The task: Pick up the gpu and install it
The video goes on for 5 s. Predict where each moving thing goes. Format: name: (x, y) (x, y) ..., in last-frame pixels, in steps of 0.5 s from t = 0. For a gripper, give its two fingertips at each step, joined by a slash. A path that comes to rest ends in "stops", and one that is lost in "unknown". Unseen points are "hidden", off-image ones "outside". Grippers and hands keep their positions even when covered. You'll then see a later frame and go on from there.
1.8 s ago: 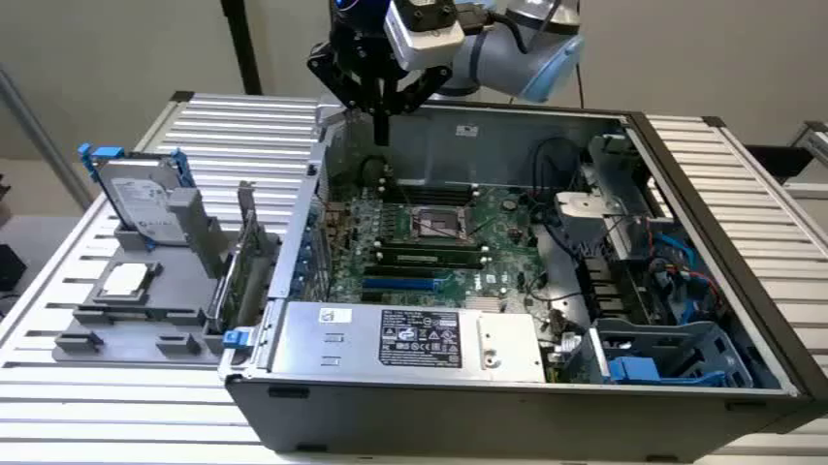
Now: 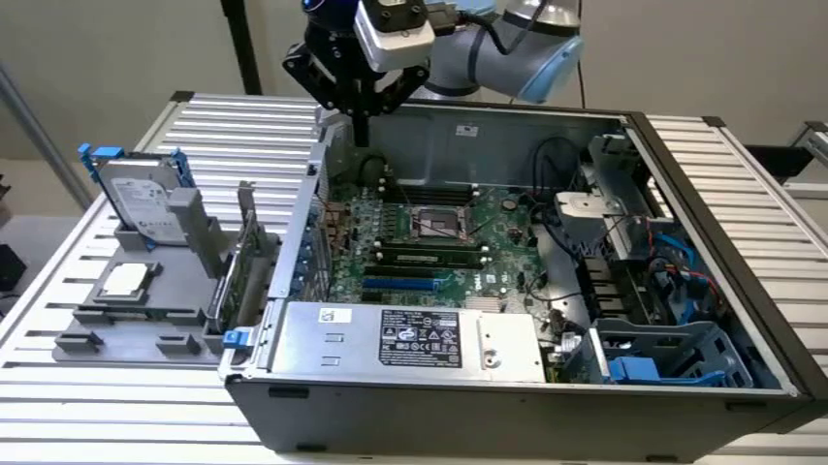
gripper: (362, 142)/(362, 142) (339, 146)/(339, 146) (314, 150)/(314, 150) (290, 155)/(290, 155) (264, 162)/(264, 162) (239, 169)/(239, 169) (216, 175)/(216, 175) (195, 181)/(195, 181) stops

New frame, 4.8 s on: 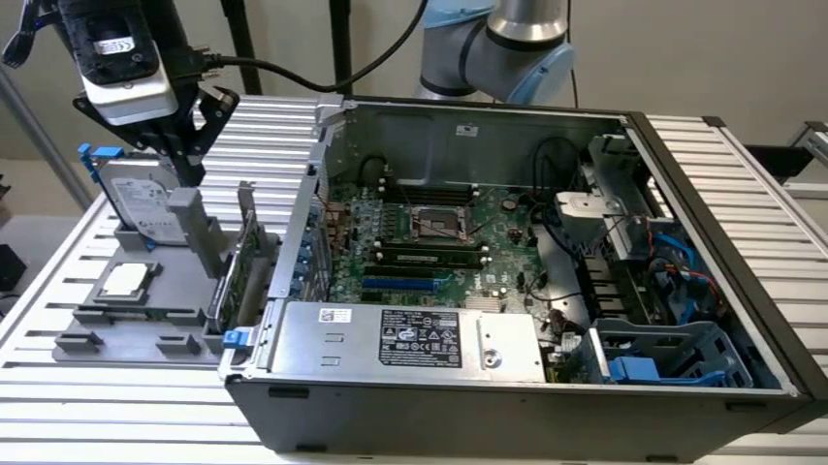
gripper: (194, 181)/(194, 181) (235, 173)/(144, 168) (235, 173)/(144, 168) (236, 177)/(145, 172) (238, 186)/(149, 181) (240, 194)/(152, 189) (242, 201)/(155, 197) (243, 210)/(158, 205) (245, 218)/(160, 213) (247, 225)/(163, 220) (249, 231)/(167, 226)

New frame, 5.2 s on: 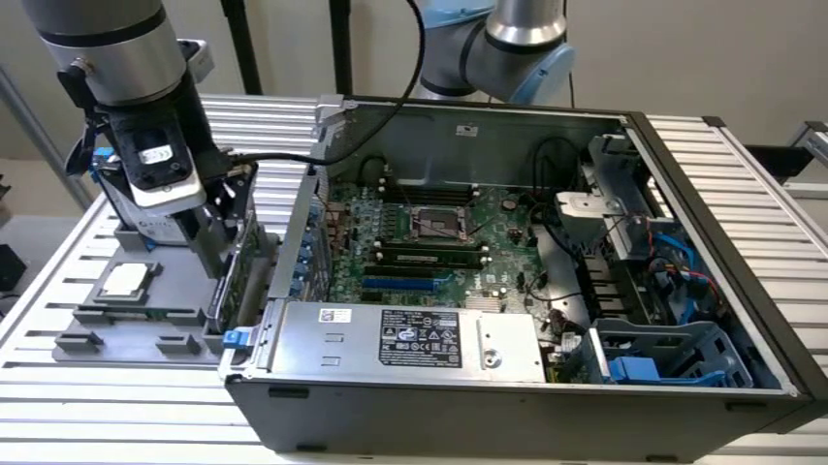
gripper: (250, 233)/(168, 229) (252, 239)/(172, 235) (256, 244)/(177, 240) (260, 249)/(182, 245) (263, 255)/(186, 250) (265, 260)/(189, 255) (266, 265)/(192, 260) (265, 266)/(191, 262) (265, 266)/(191, 262) (266, 267)/(193, 263) (233, 271)/(233, 271)

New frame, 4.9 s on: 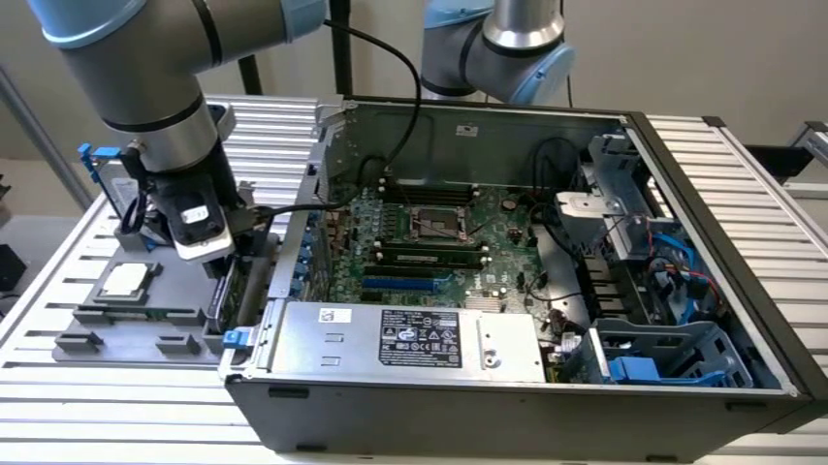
green graphics card: (233, 276) (232, 277) (231, 278) (230, 278) (229, 277) (228, 276) (228, 275) (228, 275) (225, 269) (222, 262) (217, 252)
gripper: (233, 271)/(233, 271) (234, 270)/(234, 270) (234, 270)/(234, 270) (234, 270)/(234, 270) (233, 270)/(233, 270) (230, 269)/(230, 269) (230, 269)/(230, 269) (230, 269)/(230, 269) (228, 265)/(228, 265) (223, 254)/(223, 254) (218, 240)/(218, 240)

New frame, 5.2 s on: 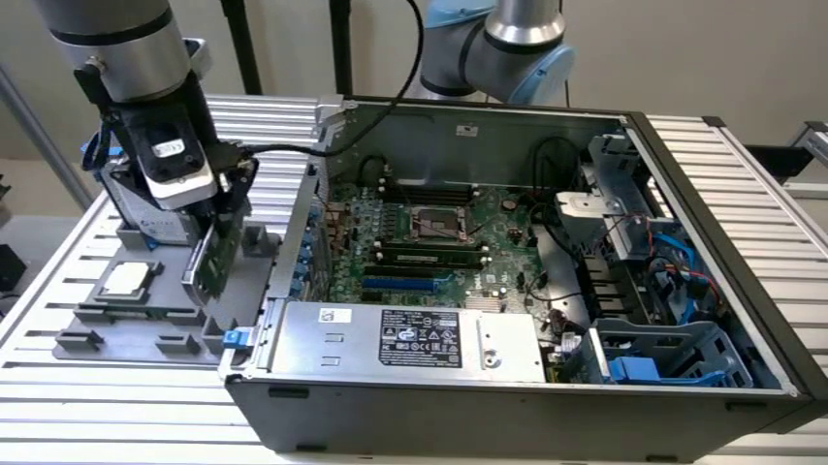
green graphics card: (215, 248) (209, 236) (205, 223) (202, 211) (214, 193) (230, 178) (251, 168) (276, 165) (301, 168) (327, 172) (353, 176)
gripper: (216, 234)/(216, 234) (209, 219)/(209, 219) (204, 203)/(204, 203) (202, 186)/(202, 186) (212, 168)/(212, 168) (230, 149)/(230, 149) (252, 136)/(252, 136) (278, 137)/(278, 137) (305, 137)/(305, 137) (332, 140)/(332, 140) (358, 148)/(358, 148)

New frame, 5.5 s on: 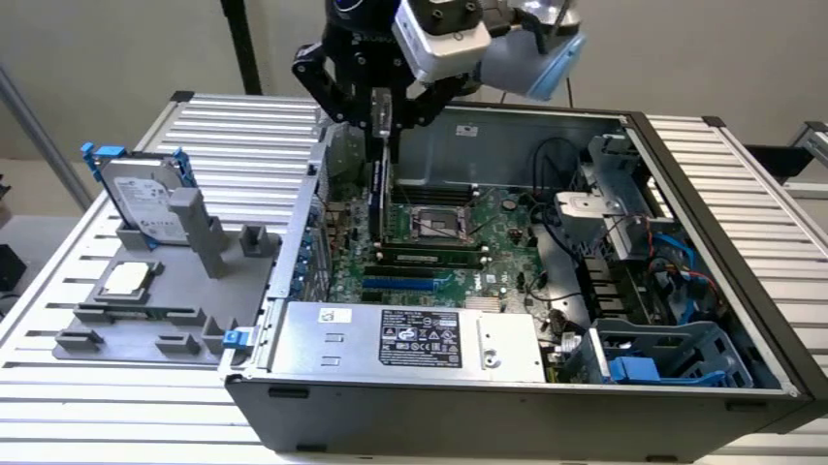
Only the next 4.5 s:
green graphics card: (379, 181) (395, 185) (410, 189) (426, 194) (442, 198) stops
gripper: (384, 156)/(384, 156) (408, 164)/(408, 164) (432, 170)/(432, 170) (443, 175)/(443, 175) stops

